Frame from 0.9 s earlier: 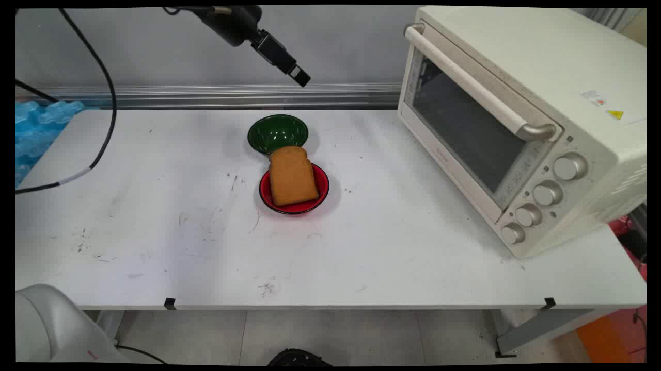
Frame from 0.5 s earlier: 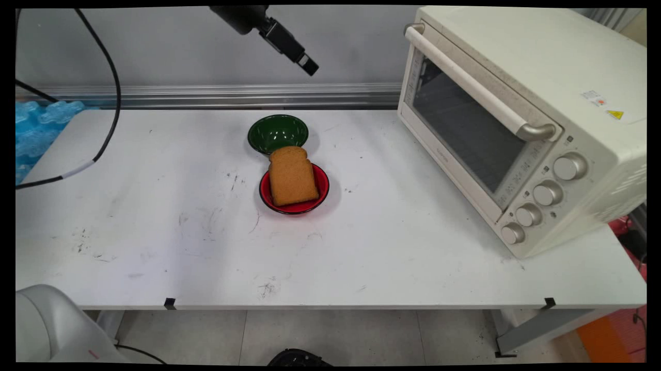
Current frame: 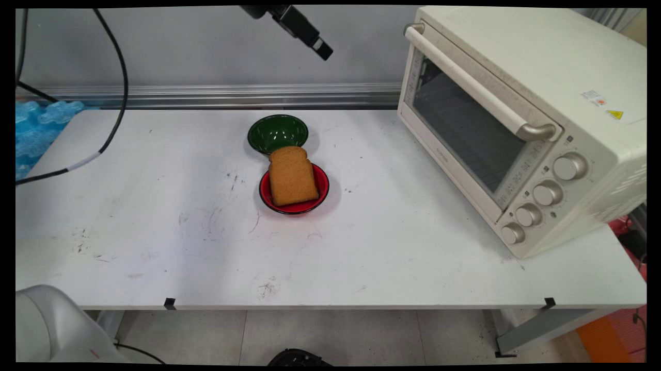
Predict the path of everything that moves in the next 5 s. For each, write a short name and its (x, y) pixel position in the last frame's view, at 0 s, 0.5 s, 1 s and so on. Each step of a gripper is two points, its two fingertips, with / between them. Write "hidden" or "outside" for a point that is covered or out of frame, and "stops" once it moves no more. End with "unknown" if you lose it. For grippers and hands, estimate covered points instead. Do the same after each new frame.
black robot gripper: (329, 57)/(326, 53) (341, 41)/(337, 38) (354, 34)/(349, 30) (368, 29)/(363, 26) (384, 28)/(378, 25) (405, 31)/(399, 27) (426, 32)/(418, 28) (443, 34)/(434, 29) (455, 39)/(446, 34) (463, 47)/(453, 41) (467, 57)/(456, 49)

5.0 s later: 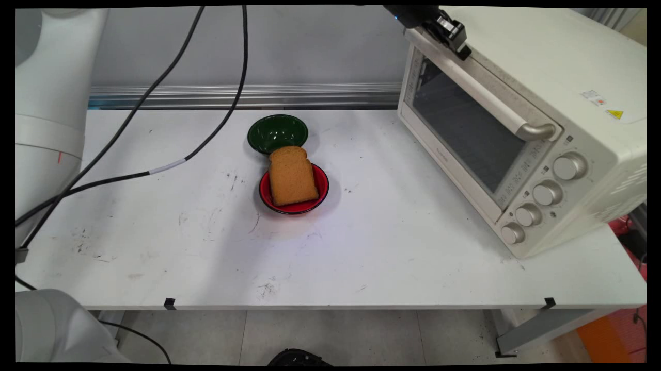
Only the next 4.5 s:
toaster oven glass door: (467, 115) (467, 115) (464, 117) (458, 121) (450, 126) (441, 132) (431, 140) (422, 148) (412, 156) (406, 162)
black robot gripper: (467, 57)/(456, 49) (465, 65)/(454, 57) (460, 70)/(450, 62) (448, 78)/(439, 70) (430, 90)/(421, 81) (412, 102)/(404, 94) (395, 116)/(388, 108) (381, 130)/(374, 121) (368, 145)/(361, 136) (358, 155)/(352, 145)

